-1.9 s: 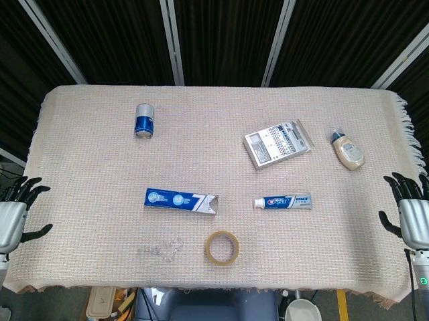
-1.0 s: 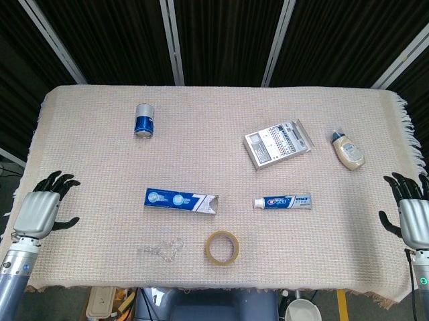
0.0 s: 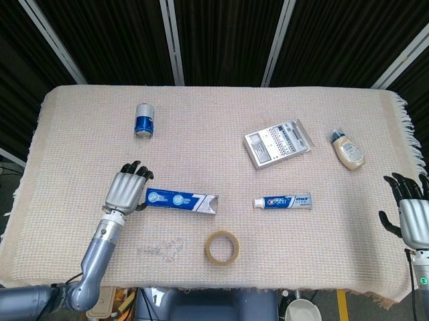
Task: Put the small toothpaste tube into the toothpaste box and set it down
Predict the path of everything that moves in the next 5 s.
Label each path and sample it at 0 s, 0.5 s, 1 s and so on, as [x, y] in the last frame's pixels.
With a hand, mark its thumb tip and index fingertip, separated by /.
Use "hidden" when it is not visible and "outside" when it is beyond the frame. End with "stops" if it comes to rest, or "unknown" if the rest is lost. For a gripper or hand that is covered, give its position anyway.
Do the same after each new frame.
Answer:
blue toothpaste box: [181, 201] [181, 201] [181, 201] [181, 201] [183, 200] [185, 200] [184, 193] [171, 181] [161, 173] [160, 172] [164, 170]
left robot hand: [145, 204]/[152, 178] [163, 208]/[171, 183] [168, 210]/[176, 186] [169, 209]/[175, 188] [170, 206]/[175, 188] [172, 205]/[177, 188] [170, 200]/[173, 183] [158, 190]/[159, 172] [148, 184]/[147, 164] [147, 183]/[146, 163] [152, 182]/[151, 161]
right robot hand: [381, 212]/[384, 177] [381, 212]/[384, 177] [381, 217]/[383, 182] [382, 220]/[383, 185] [385, 223]/[386, 188] [389, 226]/[391, 191] [380, 224]/[379, 191] [340, 219]/[335, 188] [311, 216]/[303, 187] [308, 214]/[301, 187] [303, 212]/[297, 188]

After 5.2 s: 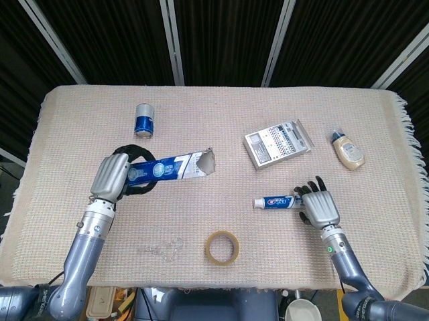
blue toothpaste box: [167, 169] [174, 168] [173, 167] [170, 168] [173, 172] [180, 180] [187, 183] [202, 186] [213, 189] [219, 194] [223, 198]
small toothpaste tube: [283, 202] [283, 203] [282, 204] [283, 200] [296, 192] [317, 185] [317, 177] [297, 182] [277, 197] [268, 205] [262, 207]
left robot hand: [156, 182]/[154, 160] [163, 185]/[159, 164] [163, 185]/[158, 164] [160, 185]/[156, 164] [164, 188]/[159, 169] [170, 195]/[166, 177] [178, 197]/[174, 180] [192, 200]/[189, 182] [203, 202]/[200, 185] [209, 205]/[206, 188] [212, 208]/[210, 190]
right robot hand: [301, 213]/[295, 189] [301, 212]/[296, 191] [300, 212]/[296, 196] [300, 209]/[298, 196] [307, 201]/[308, 188] [319, 193]/[321, 178] [320, 189]/[324, 174] [301, 197]/[303, 183] [282, 213]/[280, 199] [273, 221]/[271, 206] [266, 223]/[263, 208]

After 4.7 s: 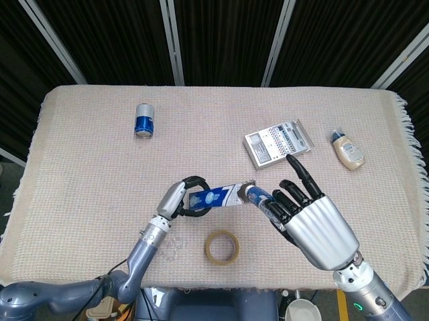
blue toothpaste box: [221, 197] [224, 199] [231, 200] [234, 202] [238, 205] [235, 203] [209, 198] [151, 213] [113, 223] [113, 229] [97, 242]
small toothpaste tube: [266, 205] [259, 209] [255, 207] [259, 205] [266, 206] [271, 205] [255, 196] [168, 230] [111, 235] [110, 245] [86, 263]
left robot hand: [210, 207]/[208, 190] [213, 208]/[212, 191] [218, 209]/[217, 191] [222, 212]/[221, 193] [225, 214]/[224, 196] [219, 212]/[218, 192] [193, 208]/[201, 184] [133, 220]/[172, 195] [113, 219]/[156, 207] [117, 222]/[159, 216] [112, 228]/[149, 225]
right robot hand: [271, 221]/[269, 206] [263, 225]/[259, 209] [257, 219]/[253, 203] [264, 214]/[260, 198] [271, 210]/[264, 189] [308, 192]/[301, 163] [361, 183]/[364, 155] [372, 184]/[378, 157] [373, 187]/[378, 161] stops

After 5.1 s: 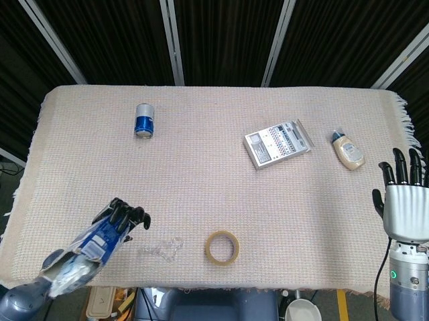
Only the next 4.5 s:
blue toothpaste box: [92, 245] [92, 223] [108, 207] [145, 190] [156, 189] [160, 199] [163, 206] [167, 205] stops
small toothpaste tube: [79, 267] [88, 227] [108, 211] hidden hidden hidden hidden hidden hidden hidden
left robot hand: [111, 229]/[147, 227] [103, 212]/[142, 209] [104, 211]/[140, 199] [130, 200]/[147, 180] [140, 198]/[148, 178] [147, 206]/[149, 189] [152, 212]/[151, 197] [156, 213]/[156, 187] [128, 208]/[130, 173] [80, 205]/[78, 169]
right robot hand: [375, 190]/[379, 164] [374, 193]/[379, 167] [377, 194]/[382, 169] [381, 197]/[386, 174] [384, 199]/[390, 177] [387, 200]/[393, 178] [392, 202]/[398, 181] [393, 203]/[399, 182] [377, 208]/[382, 186] [367, 219]/[370, 194]

